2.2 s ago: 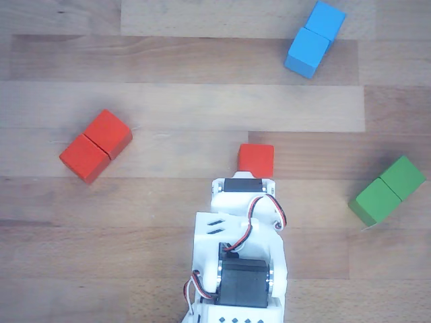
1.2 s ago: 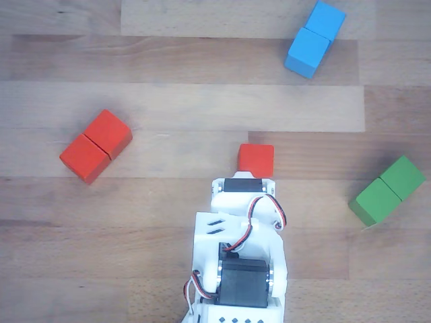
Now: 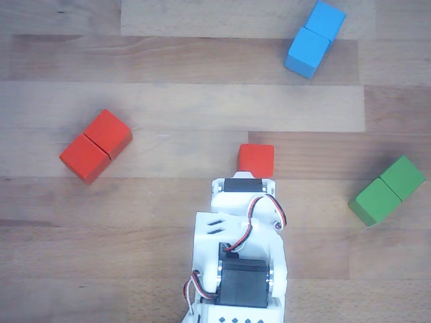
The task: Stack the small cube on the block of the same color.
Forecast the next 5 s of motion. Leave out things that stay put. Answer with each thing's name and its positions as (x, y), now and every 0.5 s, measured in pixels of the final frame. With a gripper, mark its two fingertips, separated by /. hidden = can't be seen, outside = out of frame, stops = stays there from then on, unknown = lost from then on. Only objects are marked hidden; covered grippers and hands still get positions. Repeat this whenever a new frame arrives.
white robot gripper: (242, 179)/(242, 187) (242, 179)/(242, 187) (242, 178)/(242, 186) (250, 146)/(249, 157) (248, 168)/(248, 177) (250, 148)/(250, 159) (248, 135)/(250, 175) (245, 121)/(250, 187) (241, 121)/(248, 190) (252, 122)/(255, 188) (271, 124)/(267, 186)

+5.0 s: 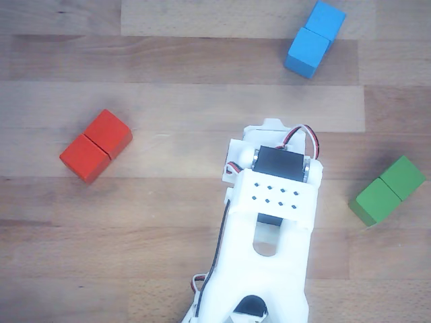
small red cube: hidden hidden hidden (235, 106) (164, 90) (86, 111) hidden hidden hidden hidden hidden
white robot gripper: (271, 124)/(267, 186) (260, 133)/(258, 182) (259, 147)/(257, 180) (242, 104)/(244, 140) (159, 73)/(170, 108) (76, 96)/(97, 125) (59, 124)/(83, 149) (69, 129)/(92, 155) (82, 117)/(104, 144) (87, 124)/(108, 150) (85, 121)/(108, 150)

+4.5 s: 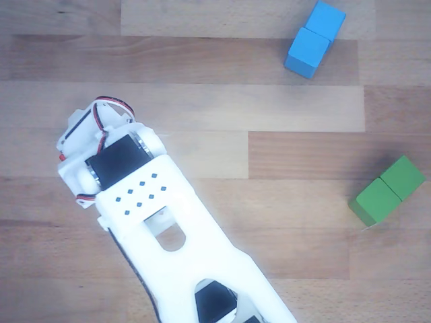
white robot gripper: (87, 124)/(108, 150) (85, 121)/(108, 150) (82, 117)/(107, 149) (74, 110)/(105, 146) (75, 113)/(105, 147) (94, 102)/(121, 139) (176, 58)/(187, 101) (230, 75)/(232, 95) (239, 128)/(240, 140) (238, 140)/(239, 150) (243, 147)/(242, 157)

